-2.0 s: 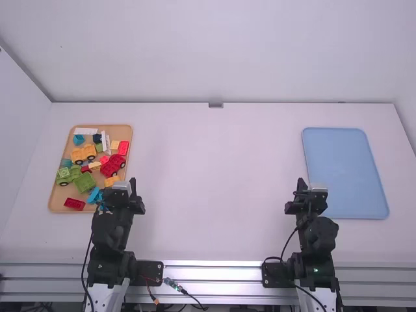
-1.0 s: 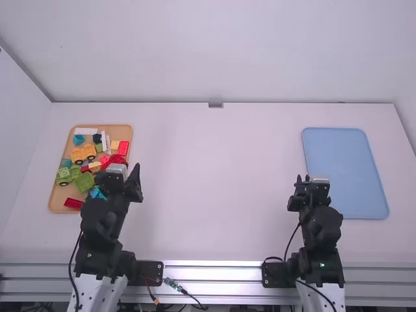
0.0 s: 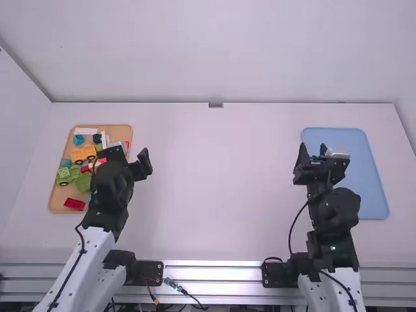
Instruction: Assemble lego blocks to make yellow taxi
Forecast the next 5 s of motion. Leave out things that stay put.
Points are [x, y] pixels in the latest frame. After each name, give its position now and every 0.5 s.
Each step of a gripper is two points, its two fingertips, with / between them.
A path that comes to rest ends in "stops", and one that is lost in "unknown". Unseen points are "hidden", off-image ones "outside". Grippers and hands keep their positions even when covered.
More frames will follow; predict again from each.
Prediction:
yellow wheeled car base: [84, 154] [84, 154] [84, 154] [84, 154] [84, 154] [84, 154] [84, 154] [83, 152] [79, 142] [92, 121] [149, 105]
robot's left gripper: [123, 155]/[146, 150] [120, 157]/[146, 146] [124, 151]/[148, 139] [101, 156]/[120, 133] [76, 149]/[84, 124] [91, 160]/[91, 139] [91, 160]/[90, 144] [93, 158]/[92, 145] [79, 147]/[79, 135] [88, 127]/[96, 117] [162, 110]/[175, 106]
robot's right gripper: [301, 143]/[319, 144] [290, 130]/[318, 129] [280, 124]/[313, 122] [274, 130]/[304, 129] [272, 133]/[301, 132] [272, 134]/[301, 132] [272, 134]/[301, 132] [272, 134]/[301, 132] [272, 134]/[301, 132] [269, 133]/[298, 130] [272, 135]/[302, 132]

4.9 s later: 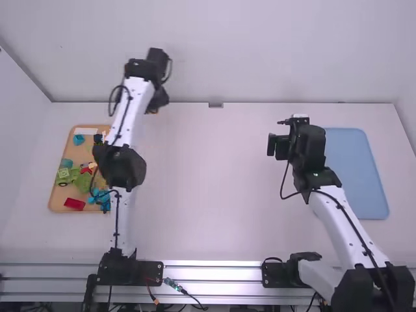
yellow wheeled car base: [149, 105] hidden hidden [186, 148] [194, 164] [202, 180] [208, 193] stops
robot's left gripper: [143, 110]/[155, 104] [166, 114]/[180, 111] [169, 120]/[183, 120] [175, 163]/[186, 172] [193, 187]/[197, 200] [200, 185]/[201, 198] [202, 185]/[202, 199] [201, 182]/[201, 207] [196, 171]/[196, 197] [117, 122]/[142, 133] [81, 144]/[105, 130]
robot's right gripper: [270, 135]/[299, 133] [278, 136]/[308, 135] [278, 135]/[308, 134] [269, 135]/[299, 132] stops

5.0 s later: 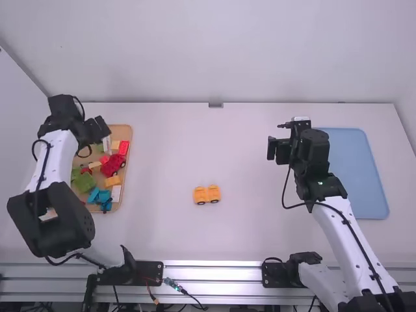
large green block: [84, 183] [84, 183] [84, 183] [83, 185] [82, 188] stops
robot's left gripper: [81, 144]/[105, 130] [85, 150]/[104, 130] [85, 163]/[95, 142] [93, 170]/[95, 152] [97, 174]/[97, 158] [95, 174]/[95, 160] [95, 173]/[95, 163] [97, 173]/[96, 160] [99, 172]/[98, 159] [100, 171]/[99, 162] [100, 169]/[100, 162]

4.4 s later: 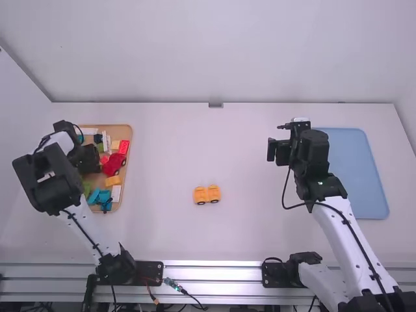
pale yellow brick: hidden hidden hidden hidden hidden [136, 140] [164, 148] hidden hidden hidden hidden
robot's left gripper: [100, 172]/[99, 161] [101, 169]/[100, 162] [100, 168]/[100, 164] [101, 169]/[101, 165] [86, 162]/[87, 158] [106, 141]/[110, 138] [166, 154]/[171, 156] [190, 155]/[194, 157] [197, 151]/[202, 153] [202, 150]/[206, 153] [203, 150]/[208, 152]
robot's right gripper: [269, 140]/[299, 136] [269, 140]/[299, 136] [269, 140]/[299, 136] [269, 140]/[299, 136] [264, 139]/[294, 135] [255, 135]/[282, 130] [227, 142]/[240, 130] [210, 151]/[218, 141] [203, 155]/[211, 142] [202, 152]/[211, 137] [200, 150]/[209, 138]

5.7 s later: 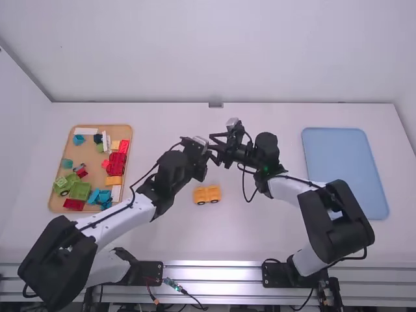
pale yellow brick: hidden [207, 147] [207, 147] [211, 153] [226, 160] hidden hidden [239, 194] stops
robot's left gripper: [205, 148]/[209, 150] [206, 149]/[210, 151] [204, 147]/[212, 152] [188, 152]/[212, 165] [162, 153]/[188, 162] [153, 149]/[173, 164] [158, 149]/[176, 166] [158, 149]/[176, 166] [156, 147]/[175, 164] [171, 159]/[182, 183] [194, 173]/[198, 200]
robot's right gripper: [201, 148]/[209, 138] [202, 148]/[206, 142] [202, 147]/[206, 142] [210, 153]/[213, 149] [224, 162]/[228, 157] [232, 185]/[234, 178] [235, 200]/[236, 193] [232, 197]/[233, 189] [231, 203]/[235, 180] [242, 177]/[248, 151] [249, 180]/[263, 160]

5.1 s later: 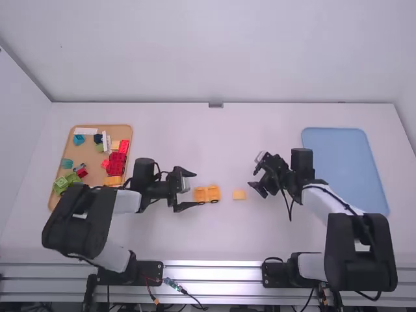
pale yellow brick: [239, 194] [239, 194] [239, 194] [239, 194] [239, 194] [235, 193] [227, 190] [219, 190] [212, 190] stops
robot's left gripper: [196, 175]/[200, 202] [206, 181]/[209, 206] [204, 180]/[208, 204] [204, 180]/[208, 204] [204, 181]/[208, 206] [205, 185]/[207, 206] [208, 184]/[209, 199] stops
robot's right gripper: [249, 183]/[262, 162] [241, 199]/[250, 175] [236, 203]/[239, 180] [234, 203]/[235, 188] [235, 198]/[235, 192] [234, 196]/[235, 190] [220, 195]/[220, 188] [212, 196]/[212, 189] [211, 195]/[211, 188] stops

